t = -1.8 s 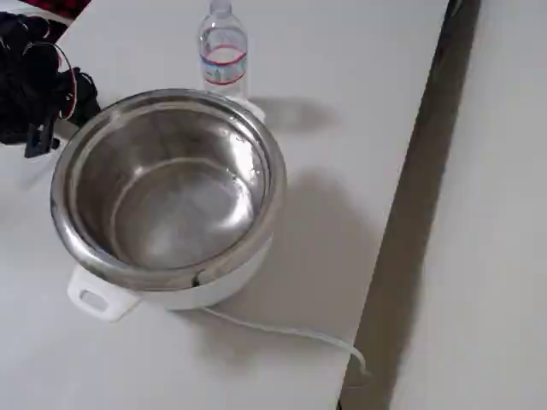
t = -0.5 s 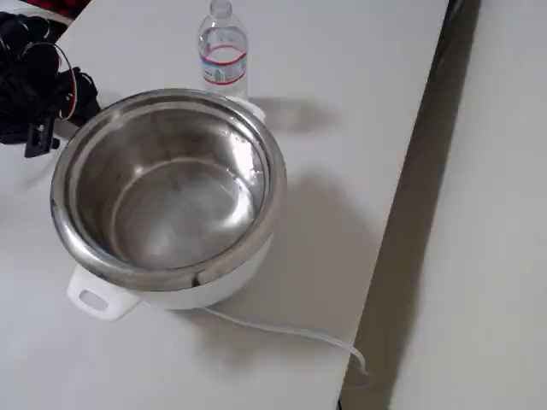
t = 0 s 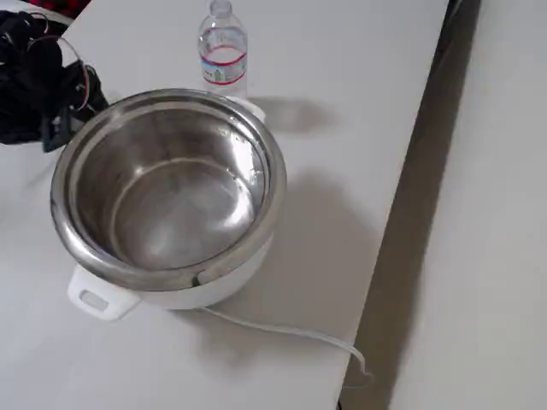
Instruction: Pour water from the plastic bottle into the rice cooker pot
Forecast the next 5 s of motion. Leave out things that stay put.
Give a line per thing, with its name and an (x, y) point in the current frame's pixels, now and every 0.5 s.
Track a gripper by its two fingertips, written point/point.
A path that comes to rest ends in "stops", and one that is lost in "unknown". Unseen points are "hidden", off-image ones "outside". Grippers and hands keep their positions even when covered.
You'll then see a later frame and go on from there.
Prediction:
clear plastic water bottle: (225, 62) (225, 62) (225, 62) (225, 62) (225, 62) (235, 70) (246, 71) (248, 33) (235, 44) (223, 54) (217, 65)
black robot gripper: (120, 137)/(123, 129) (149, 126)/(150, 106) (178, 115)/(178, 82) (208, 104)/(205, 59) (230, 114)/(226, 60) (243, 119)/(239, 74) (252, 113)/(249, 79) (258, 66)/(253, 37) (252, 52)/(238, 36) (246, 38)/(223, 36) (241, 34)/(216, 43)

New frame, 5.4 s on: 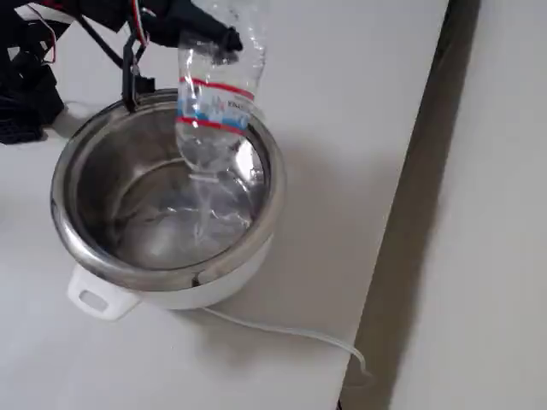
clear plastic water bottle: (220, 77) (210, 78) (201, 80) (194, 83) (188, 86) (183, 92) (188, 81) (194, 64) (201, 48) (212, 54) (224, 66)
black robot gripper: (240, 44)/(221, 56) (227, 50)/(209, 60) (217, 56)/(199, 64) (212, 61)/(193, 67) (206, 65)/(187, 70) (203, 71)/(184, 75) (209, 56)/(190, 60) (217, 35)/(198, 41) (226, 15)/(207, 21) (231, 40)/(217, 32) (235, 75)/(228, 51)

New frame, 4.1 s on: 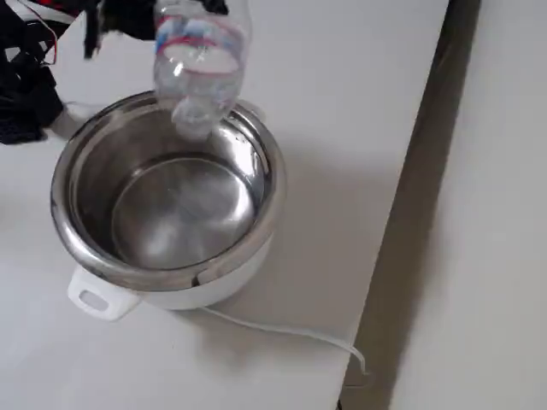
clear plastic water bottle: (203, 44) (214, 56) (226, 68) (238, 80) (249, 82) (257, 83) (255, 80) (252, 77) stops
black robot gripper: (227, 11)/(209, 17) (231, 47)/(219, 36) (235, 82)/(230, 55) (239, 118)/(240, 74) (250, 122)/(250, 77) (253, 124)/(253, 76) (220, 122)/(225, 63) (188, 120)/(198, 50) (156, 126)/(167, 67) (124, 138)/(132, 105) (92, 149)/(98, 143)

